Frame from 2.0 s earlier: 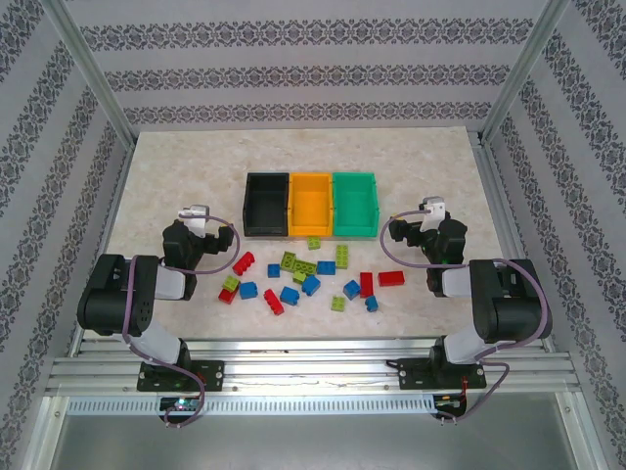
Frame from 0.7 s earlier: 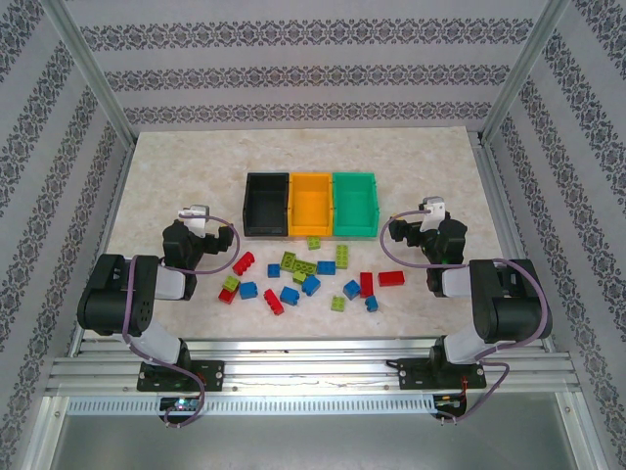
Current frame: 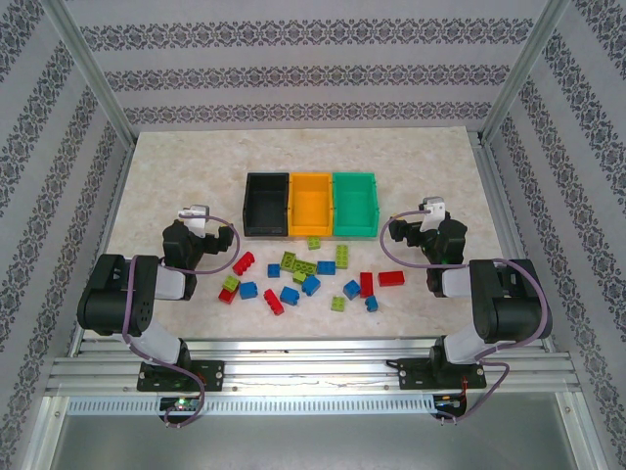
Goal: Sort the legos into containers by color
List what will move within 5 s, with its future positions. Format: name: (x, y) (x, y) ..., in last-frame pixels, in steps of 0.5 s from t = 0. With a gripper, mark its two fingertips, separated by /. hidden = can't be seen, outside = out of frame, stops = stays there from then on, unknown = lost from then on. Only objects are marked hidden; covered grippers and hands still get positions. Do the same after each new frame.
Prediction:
long green brick: (341, 257) (341, 257) (341, 257) (341, 257) (341, 257) hidden (358, 208) (356, 199) (354, 193) stops
robot's left gripper: (194, 218)/(226, 222) (177, 207)/(212, 207) (185, 226)/(213, 213) (196, 219)/(226, 205) (206, 227)/(235, 215) (208, 230)/(237, 219) (209, 230)/(238, 219) (211, 230)/(238, 221) (218, 240)/(242, 234) (233, 257)/(251, 257) (240, 264)/(248, 266)
robot's right gripper: (396, 214)/(427, 210) (405, 206)/(441, 204) (367, 220)/(389, 225) (342, 266)/(363, 264) (334, 254)/(352, 253) (342, 253)/(350, 252) (358, 197)/(371, 198) (348, 223)/(364, 221) (342, 250)/(358, 247) stops

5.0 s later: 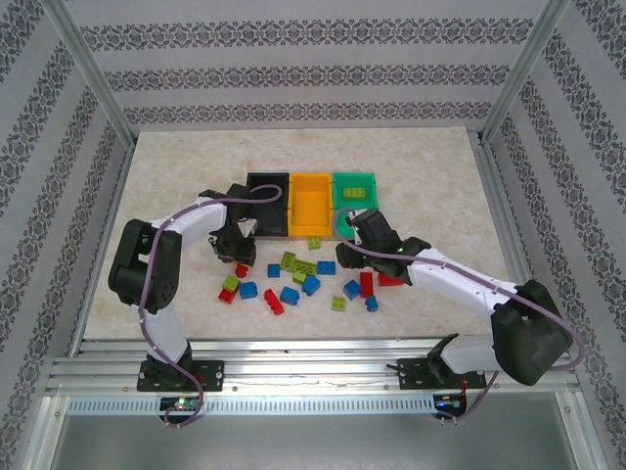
long red brick: (243, 265) (254, 220) (260, 208) (263, 206) (263, 206) (263, 206) (263, 206) (262, 206) (261, 207) (259, 210) (258, 213)
long red brick: (391, 278) (391, 278) (391, 278) (391, 278) (390, 277) (388, 276) (368, 248) (348, 219) (315, 202) (264, 204) (269, 200)
robot's left gripper: (240, 264)/(248, 265) (247, 225)/(254, 225) (253, 202)/(273, 204) (252, 200)/(272, 201) (259, 203)/(278, 203) (258, 198)/(277, 198) (256, 195)/(275, 196) (249, 196)/(269, 197) (226, 195)/(243, 189) (220, 195)/(238, 189) (216, 195)/(235, 189)
robot's right gripper: (342, 251)/(359, 247) (355, 249)/(372, 245) (372, 260)/(391, 260) (390, 277)/(411, 290) (385, 269)/(401, 289) (384, 259)/(396, 280) (389, 268)/(396, 280) (379, 236)/(384, 242) (297, 190)/(304, 192) (256, 185)/(273, 185) (282, 204)/(299, 201)

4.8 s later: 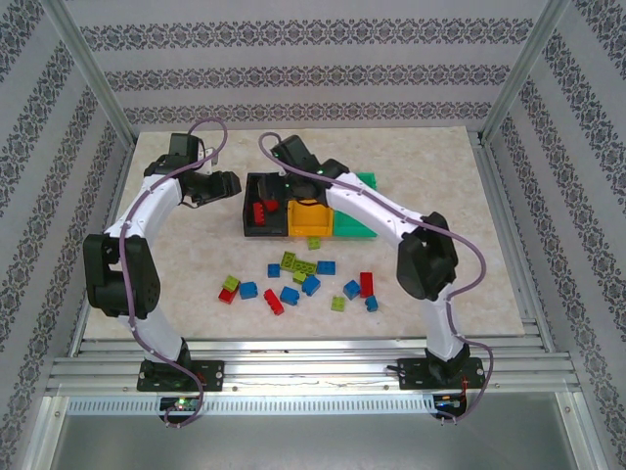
small green brick: (231, 283) (231, 283) (231, 283) (231, 283) (231, 283) (231, 285) (230, 287) hidden (351, 198) stops
robot's left gripper: (218, 195)/(236, 189) (214, 194)/(233, 189) (221, 199)/(238, 192) (225, 267)/(244, 262) (221, 276)/(243, 273) (224, 283)/(241, 281) (225, 286)/(237, 285) (258, 242)/(269, 242) (335, 192)/(347, 193) (316, 205)/(338, 208) (264, 243)/(286, 244)
robot's right gripper: (267, 189)/(285, 187) (302, 223)/(317, 217) (328, 239)/(344, 234) (331, 235)/(346, 231) (331, 235)/(346, 230) (331, 235)/(346, 231) (332, 235)/(348, 230) (353, 227)/(369, 227) (371, 224)/(385, 229) (356, 231)/(370, 233) (314, 249)/(328, 247)

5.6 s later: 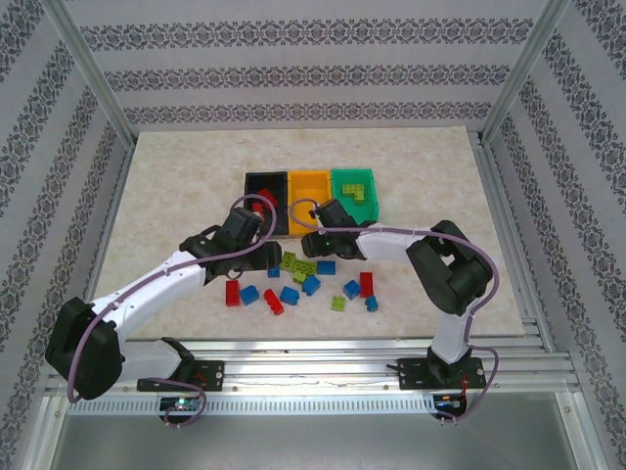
robot's left gripper: (254, 256)/(275, 254) (255, 259)/(276, 257) (254, 261)/(275, 258) (254, 262)/(274, 259) (263, 268)/(283, 265) (278, 256)/(299, 255) (280, 254)/(302, 254) (280, 254)/(299, 257) (280, 259)/(289, 261) (296, 224)/(305, 225) (342, 190)/(353, 190)
robot's right gripper: (308, 245)/(324, 241) (309, 246)/(323, 242) (310, 246)/(323, 241) (313, 250)/(322, 247) (325, 231)/(334, 228) (344, 205)/(359, 205) (347, 228)/(363, 227) (347, 228)/(362, 227) (346, 229)/(361, 228) (362, 224)/(378, 225) (370, 220)/(384, 222)

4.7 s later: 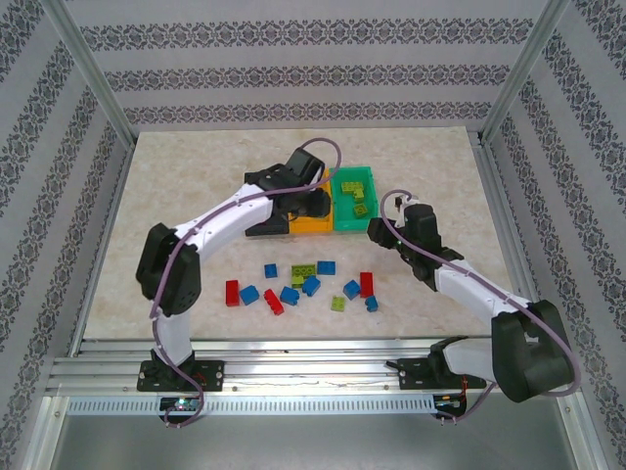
long red brick: (366, 284) (366, 284) (366, 284) (366, 284) (366, 294) (366, 293) (356, 274) (310, 231) (272, 208) (272, 214) (272, 214)
small blue brick: (351, 289) (351, 289) (351, 289) (351, 289) (349, 295) (347, 299) stops
robot's left gripper: (315, 207)/(324, 208) (344, 185)/(359, 185) (313, 212)/(330, 213) (266, 256)/(283, 257) (248, 270)/(265, 271) (245, 272)/(262, 273) (241, 281)/(258, 281) (232, 288)/(250, 286) (229, 297)/(247, 294) stops
robot's right gripper: (372, 222)/(387, 225) (369, 221)/(384, 223) (366, 221)/(379, 223) (355, 251)/(369, 253) (355, 280)/(370, 280) (356, 288)/(372, 287) (350, 273)/(361, 272) (293, 221)/(304, 219) (259, 197)/(270, 194) (269, 210)/(282, 207) (311, 256)/(324, 251)

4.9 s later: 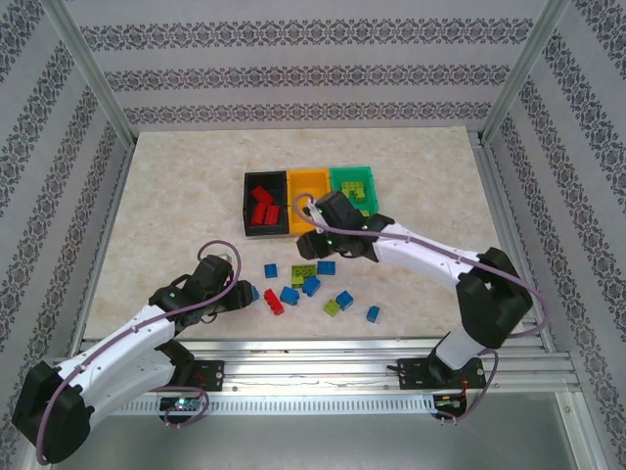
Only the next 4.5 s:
small blue brick: (373, 313) (373, 313) hidden hidden hidden hidden hidden hidden hidden (312, 208)
robot's left gripper: (229, 295)/(247, 292) (231, 289)/(250, 286) (234, 286)/(252, 284) (236, 285)/(254, 283) (237, 285)/(255, 282) (237, 283)/(255, 281) (237, 282)/(255, 280) (237, 286)/(255, 283) (228, 296)/(250, 290) (226, 304)/(248, 298)
robot's right gripper: (302, 246)/(315, 241) (341, 279)/(355, 276) (372, 312)/(393, 311) (361, 316)/(380, 315) (359, 315)/(375, 314) (363, 313)/(374, 312) (357, 282)/(367, 282) (321, 235)/(332, 234) (296, 206)/(313, 205) (296, 242)/(311, 236)

